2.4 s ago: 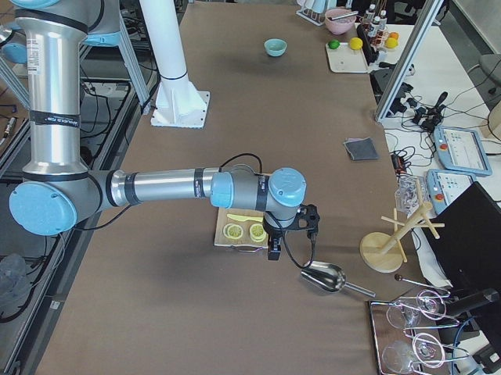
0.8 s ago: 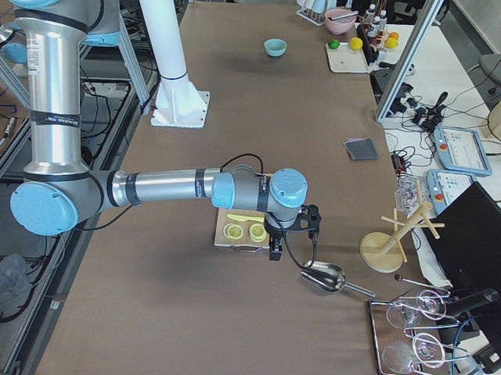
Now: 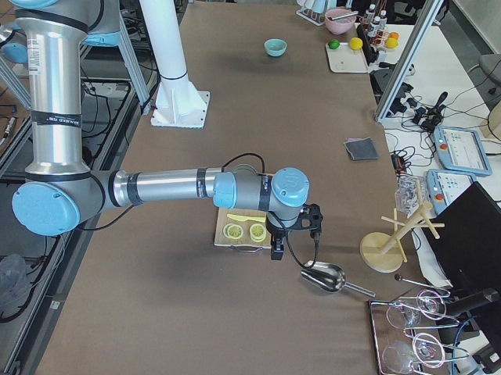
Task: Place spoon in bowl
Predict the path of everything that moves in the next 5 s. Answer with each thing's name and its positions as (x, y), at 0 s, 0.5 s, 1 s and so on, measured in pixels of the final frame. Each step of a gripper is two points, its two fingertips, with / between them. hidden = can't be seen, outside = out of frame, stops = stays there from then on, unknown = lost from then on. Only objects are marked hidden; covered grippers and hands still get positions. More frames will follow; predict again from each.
light green bowl: (276, 48) (276, 48) (276, 48) (276, 48) (276, 48) (277, 47) (282, 45) (288, 43) (298, 52) (304, 69) (296, 84)
robot's left gripper: outside outside outside (288, 7)/(289, 12) (283, 30)/(283, 34) (278, 41)/(277, 45) (272, 48)/(271, 51) (275, 43)/(275, 43) (294, 42)/(294, 42) (297, 71)/(298, 71) (287, 90)/(287, 91)
robot's right gripper: (275, 226)/(275, 253) (280, 222)/(281, 249) (293, 210)/(296, 237) (293, 211)/(296, 238) (295, 226)/(299, 253) (302, 225)/(305, 252) (308, 220)/(311, 247) (310, 218)/(313, 246) (309, 218)/(312, 245) (309, 218)/(311, 245) (311, 215)/(313, 242)

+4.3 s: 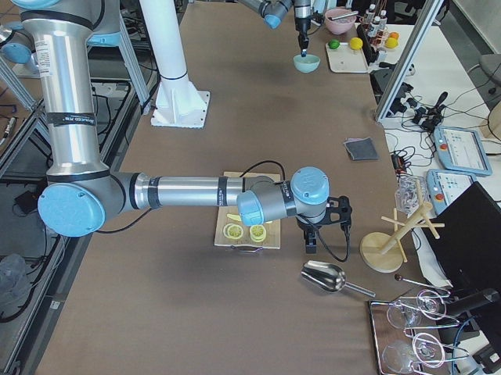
light green bowl: (307, 63) (299, 78) (291, 93) (287, 101) stops
robot's left gripper: (299, 58)/(299, 58) (291, 85)/(291, 85) (284, 94)/(284, 94) (283, 91)/(283, 92) (295, 66)/(297, 70) (307, 47)/(306, 53) stops
robot's right gripper: (309, 218)/(311, 246) (310, 216)/(312, 243) (313, 213)/(315, 240) (313, 206)/(315, 233) (309, 182)/(309, 206) (286, 164)/(281, 185) (267, 178)/(259, 197) (262, 181)/(253, 198) (263, 180)/(256, 197) (262, 186)/(257, 197) (260, 189)/(255, 200)

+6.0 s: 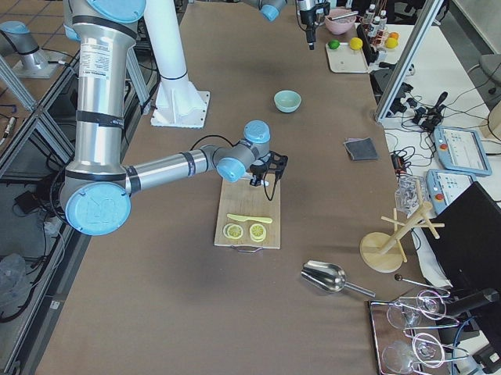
white spoon: (250, 177) (272, 142) (294, 116) (304, 98) (303, 92) (299, 94) (297, 97) (294, 100) stops
robot's left gripper: (310, 46)/(308, 52) (311, 42)/(309, 49) (313, 28)/(311, 36) (312, 17)/(311, 25) (309, 11)/(310, 19) (309, 11)/(310, 19) (310, 11)/(311, 19) (311, 9)/(312, 17) (308, 8)/(309, 16) (302, 8)/(302, 16) outside/(295, 7)
robot's right gripper: (260, 183)/(258, 187) (277, 151)/(276, 155) (302, 117)/(301, 120) (315, 99)/(314, 101) (311, 92)/(310, 94) (303, 92)/(303, 94) (302, 92)/(302, 97) (308, 85)/(308, 99) (308, 105)/(309, 121) (305, 142)/(309, 159) (296, 193)/(303, 216)

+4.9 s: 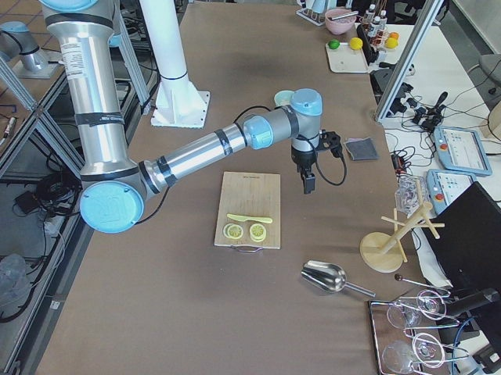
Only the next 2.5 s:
robot's left gripper: (299, 3)/(298, 10) outside outside stops
robot's right gripper: (300, 176)/(307, 196) (283, 231)/(290, 258) (279, 242)/(283, 270) (280, 242)/(283, 270) (280, 241)/(284, 269) (282, 239)/(287, 267)

